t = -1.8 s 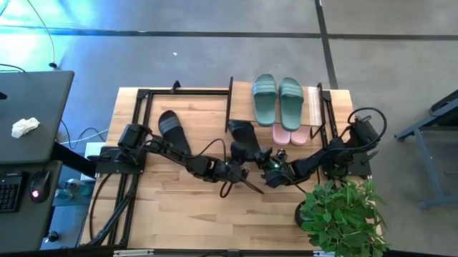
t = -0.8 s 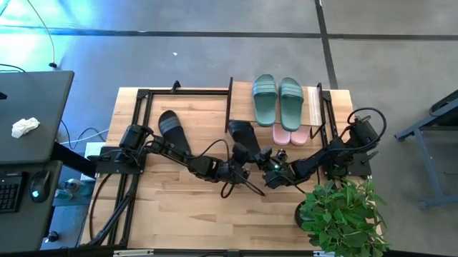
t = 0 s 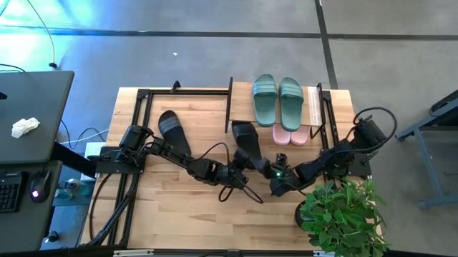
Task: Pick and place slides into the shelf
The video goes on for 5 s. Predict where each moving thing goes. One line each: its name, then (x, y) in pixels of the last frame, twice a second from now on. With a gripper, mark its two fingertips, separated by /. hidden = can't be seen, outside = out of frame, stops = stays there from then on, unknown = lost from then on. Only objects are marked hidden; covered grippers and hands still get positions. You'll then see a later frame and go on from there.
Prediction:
black slide sandal: (248, 143) (249, 144) (253, 142) (258, 136) (260, 129) (262, 126) stops
robot's left gripper: (248, 160)/(247, 161) (248, 162)/(247, 163) (250, 155)/(249, 156) (253, 148)/(251, 149) (256, 142)/(255, 143) (257, 140)/(255, 141) (258, 139)/(257, 140) (259, 138)/(256, 141) (262, 136)/(254, 142) (260, 138)/(252, 144) (255, 152)/(252, 155)
robot's right gripper: (252, 162)/(255, 165) (263, 161)/(267, 160) (283, 140)/(286, 137) (290, 134)/(290, 133) stops

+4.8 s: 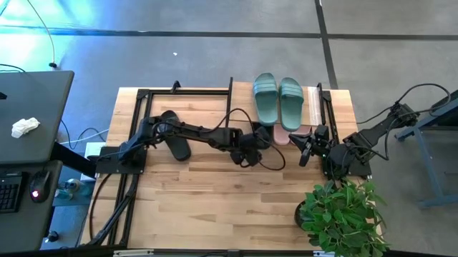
robot's left gripper: (262, 145)/(256, 149) (245, 171)/(245, 171) (221, 160)/(221, 160) (194, 138)/(194, 138) (161, 137)/(162, 138) (162, 132)/(165, 140) (162, 129)/(167, 140) (173, 147)/(179, 154) (170, 143)/(174, 147) (167, 131)/(170, 137) (167, 127)/(169, 133)

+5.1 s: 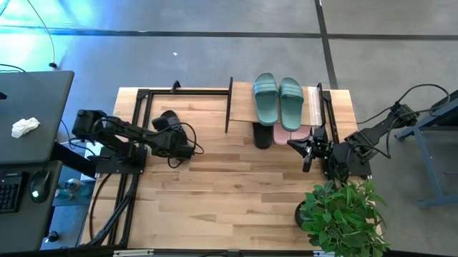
black slide sandal: (175, 135) (175, 136) (185, 144) (196, 170) (227, 178) (239, 160) (240, 147) (240, 137) stops
robot's left gripper: (167, 127)/(169, 132) (168, 128)/(168, 128) (181, 129)/(181, 129) (197, 156)/(197, 156) (227, 161)/(227, 161) (238, 145)/(238, 145) (237, 130)/(237, 130) (239, 119)/(239, 119) (240, 118)/(240, 118) (240, 123)/(240, 127) (242, 122)/(242, 133)

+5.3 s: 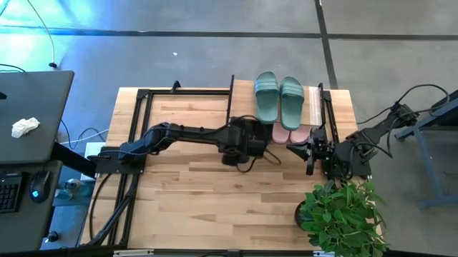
black slide sandal: (242, 139) (242, 139) (242, 139) (242, 139) (242, 139) (242, 139) (242, 139) (242, 139) (242, 136) (242, 128) (242, 124)
robot's left gripper: (235, 132)/(233, 141) (239, 179)/(238, 180) (247, 212)/(247, 212) (243, 209)/(243, 209) (229, 194)/(229, 194) (230, 179)/(230, 179) (238, 175)/(238, 175) (243, 166)/(243, 166) (240, 162)/(240, 162) (239, 151)/(239, 151) (240, 145)/(240, 145)
robot's right gripper: (287, 147)/(287, 147) (297, 139)/(297, 139) (295, 144)/(295, 144) (295, 144)/(295, 144) (295, 143)/(295, 143) (295, 141)/(295, 141) stops

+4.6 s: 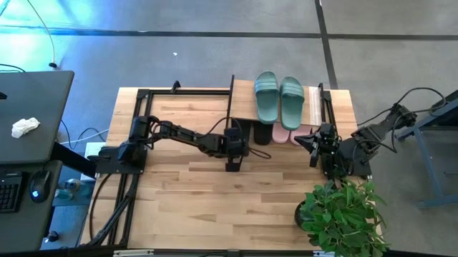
robot's left gripper: (239, 149)/(239, 149) (242, 145)/(242, 145) (243, 149)/(243, 149) (253, 167)/(253, 167) (260, 128)/(260, 128) (254, 79)/(254, 79) (256, 69)/(256, 69) (257, 78)/(257, 78) (258, 87)/(258, 87) (259, 89)/(259, 89) (258, 91)/(258, 91)
robot's right gripper: (294, 138)/(294, 138) (294, 138)/(294, 138) (294, 139)/(294, 139) (298, 134)/(298, 134) (305, 123)/(305, 123) (306, 120)/(306, 120) (303, 124)/(303, 124) (303, 124)/(303, 124) (303, 125)/(303, 125) (305, 121)/(305, 121) (311, 119)/(311, 119)

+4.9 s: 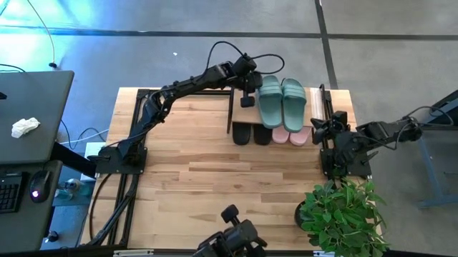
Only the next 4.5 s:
robot's left gripper: (258, 91)/(258, 91) (257, 92)/(257, 92) (257, 91)/(257, 91) (259, 96)/(259, 96) (258, 96)/(258, 96) (265, 112)/(265, 112) (274, 120)/(274, 120) (269, 127)/(269, 127) stops
robot's right gripper: (311, 120)/(311, 120) (309, 125)/(309, 125) (308, 129)/(308, 129) (302, 132)/(302, 132) stops

